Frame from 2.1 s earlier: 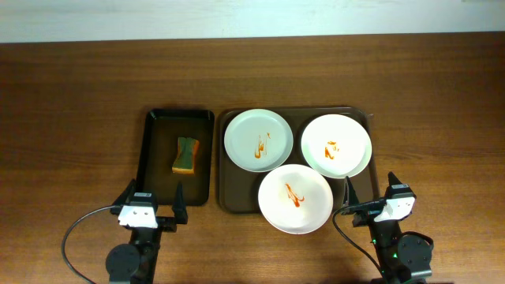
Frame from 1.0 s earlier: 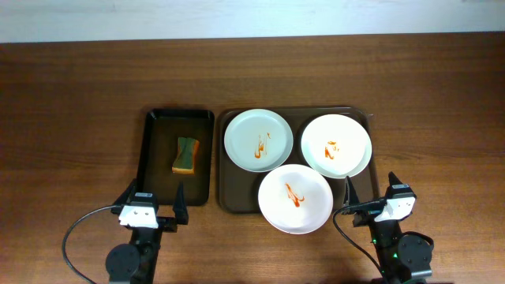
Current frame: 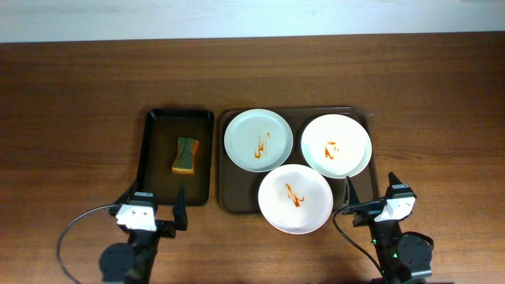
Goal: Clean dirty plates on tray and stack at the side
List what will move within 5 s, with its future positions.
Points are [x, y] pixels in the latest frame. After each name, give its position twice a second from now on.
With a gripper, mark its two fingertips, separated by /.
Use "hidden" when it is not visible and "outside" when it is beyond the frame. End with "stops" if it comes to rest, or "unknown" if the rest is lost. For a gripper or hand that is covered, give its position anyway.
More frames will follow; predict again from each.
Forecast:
robot's left gripper: [137, 183]/[180, 186] [149, 138]/[190, 151] [148, 144]/[182, 141] [139, 153]/[177, 144] [138, 153]/[177, 144] [147, 154]/[178, 147] [183, 166]/[187, 166] [170, 143]/[201, 143] [179, 148]/[200, 148] [184, 158]/[193, 158] [182, 159]/[191, 160]
robot's right gripper: [349, 178]/[389, 174] [347, 159]/[390, 148] [311, 127]/[333, 130] [282, 133]/[293, 132] [288, 135]/[290, 135] [298, 129]/[298, 129] [293, 131]/[293, 131] stops

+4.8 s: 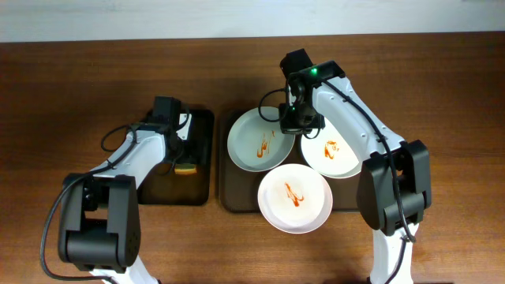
green and orange sponge: [187, 157] [184, 148] [181, 133] [199, 129] [198, 129] [239, 133] [260, 142] [261, 143] [254, 130] [265, 131] [246, 130]
robot's left gripper: [172, 157]/[205, 157] [186, 150]/[186, 150] [180, 131]/[180, 131] [201, 128]/[201, 128] [202, 128]/[202, 128] [260, 131]/[260, 131] [264, 141]/[264, 141] [266, 143]/[266, 143] [242, 128]/[242, 128] [275, 130]/[275, 130] [248, 128]/[248, 128]
robot's right gripper: [293, 132]/[293, 132] [291, 130]/[291, 130] [289, 136]/[289, 136] [289, 137]/[289, 137] [287, 138]/[287, 138] [288, 138]/[288, 138] [291, 134]/[297, 135] [286, 143]/[286, 143] stops

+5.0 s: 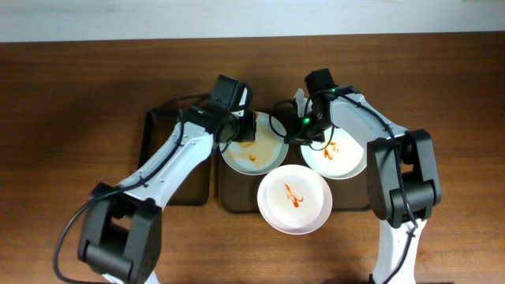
pale blue-grey plate: [254, 143] [254, 144] [254, 144] [254, 144] [254, 144] [235, 136] [216, 129] [197, 122] [194, 114] [244, 112] [373, 117]
green and orange sponge: [246, 130] [256, 159] [250, 150] [176, 137] [167, 151] stops
robot's left gripper: [248, 128]/[248, 128] [257, 155]/[257, 155] [249, 140]/[249, 140] [176, 133]/[177, 133] [157, 147]/[177, 146] [145, 128]/[182, 126] [145, 126]/[182, 124] [125, 98]/[162, 91] [111, 86]/[150, 79] stops
robot's right gripper: [285, 142]/[285, 142] [285, 143]/[285, 143] [285, 143]/[285, 143] [278, 143]/[290, 145] [279, 144]/[292, 143] [285, 130]/[285, 130] [275, 124]/[275, 124] [227, 109]/[227, 109] [209, 105]/[209, 105] [207, 106]/[208, 106] [406, 105]/[406, 105]

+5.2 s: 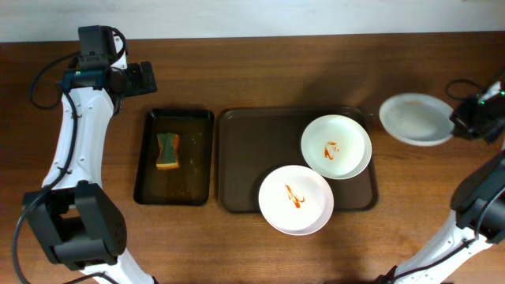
pale blue-grey plate: [417, 119] [419, 151] stops
pinkish white plate with sauce streak: [296, 200] [296, 200] [296, 200] [290, 195] [274, 180] [261, 167] stops
robot's left gripper: [111, 85]/[150, 79] [111, 85]/[150, 78] [110, 85]/[149, 78] [110, 85]/[149, 78] [110, 85]/[149, 78] [110, 85]/[149, 79] [110, 85]/[149, 78] [111, 77]/[150, 70] [154, 143]/[176, 139] [165, 148]/[179, 147] [158, 149]/[181, 147]
robot's right gripper: [453, 133]/[453, 133] [439, 138]/[455, 151] [315, 201]/[327, 199] [332, 186]/[346, 185] [325, 197]/[329, 197] [291, 167]/[291, 167] [287, 168]/[299, 169] [309, 153]/[338, 153] [331, 143]/[368, 147] stops

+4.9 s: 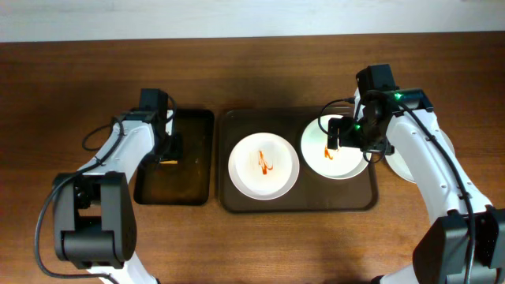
pinkish white plate with sauce streak: [264, 166] [264, 166] [264, 166] [264, 166] [264, 166] [262, 171] [261, 177] stops
green and orange sponge: [170, 148] [174, 149] [181, 148] [181, 148] [181, 148] [181, 148] [181, 148] [179, 148] [175, 147] [171, 146] [169, 145]
robot's left gripper: [164, 157]/[176, 156] [173, 144]/[179, 143] [178, 140]/[196, 139] [175, 149]/[192, 148] [175, 149]/[192, 148] [174, 149]/[192, 148] [174, 148]/[193, 147] [181, 147]/[184, 147] [177, 148]/[177, 148] [174, 138]/[174, 138] [172, 141]/[172, 141]
robot's right gripper: [331, 143]/[368, 147] [331, 143]/[368, 147] [331, 143]/[368, 147] [291, 157]/[308, 158] [289, 164]/[304, 165] [292, 179]/[292, 180] [295, 174]/[300, 175] [293, 179]/[302, 180] [306, 152]/[325, 152] [301, 152]/[331, 152] [256, 140]/[280, 139]

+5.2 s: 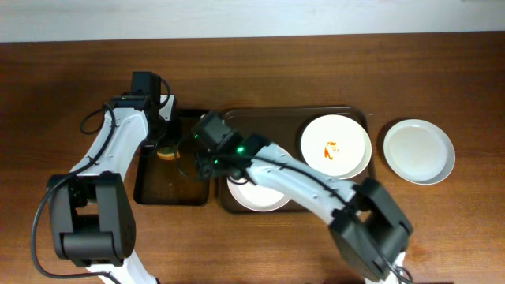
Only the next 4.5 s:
green and orange sponge: [168, 144] [168, 144] [169, 143] [170, 141] [170, 140] [170, 140] [181, 136] [232, 146] [264, 160] [265, 164]
robot's left gripper: [172, 141]/[172, 141] [172, 141]/[172, 141] [174, 141]/[174, 141] [174, 139]/[174, 139] [174, 137]/[174, 137] [174, 137]/[174, 137] [170, 129]/[170, 129] [255, 147]/[255, 147] [265, 158]/[265, 158] [268, 162]/[268, 162]
robot's right gripper: [197, 164]/[220, 157] [211, 166]/[211, 166] [218, 165]/[218, 165] [207, 125]/[223, 125] [217, 126]/[217, 126] [216, 127]/[236, 127] [340, 119]/[378, 130] [300, 181]/[324, 183] [333, 179]/[334, 179] [295, 187]/[306, 189]

